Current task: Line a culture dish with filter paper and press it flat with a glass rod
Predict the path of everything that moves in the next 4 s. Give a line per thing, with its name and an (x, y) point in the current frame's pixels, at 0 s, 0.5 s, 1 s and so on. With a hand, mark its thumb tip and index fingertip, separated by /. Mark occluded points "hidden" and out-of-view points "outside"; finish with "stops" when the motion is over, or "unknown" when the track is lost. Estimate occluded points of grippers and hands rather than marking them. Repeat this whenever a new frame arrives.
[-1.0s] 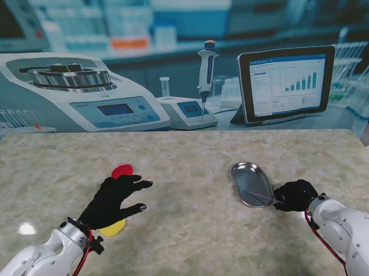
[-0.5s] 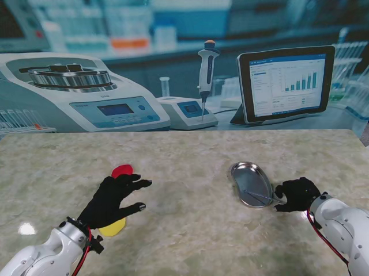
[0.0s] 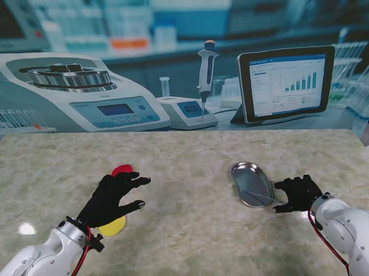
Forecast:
left hand: (144, 204)/(150, 180) (144, 204)/(150, 180) (145, 204)/(151, 180) (147, 205)/(153, 180) (150, 207)/(155, 181) (153, 208)/(156, 180) (152, 208)/(152, 179) (154, 212)/(153, 184) (156, 212)/(155, 184)
right hand: (274, 209)/(276, 186) (273, 206)/(273, 179) (258, 196)/(258, 167) (233, 192)/(233, 160) (202, 197)/(202, 163) (184, 204)/(184, 170) (181, 209)/(180, 174) (179, 213)/(178, 178) (179, 214)/(178, 179)

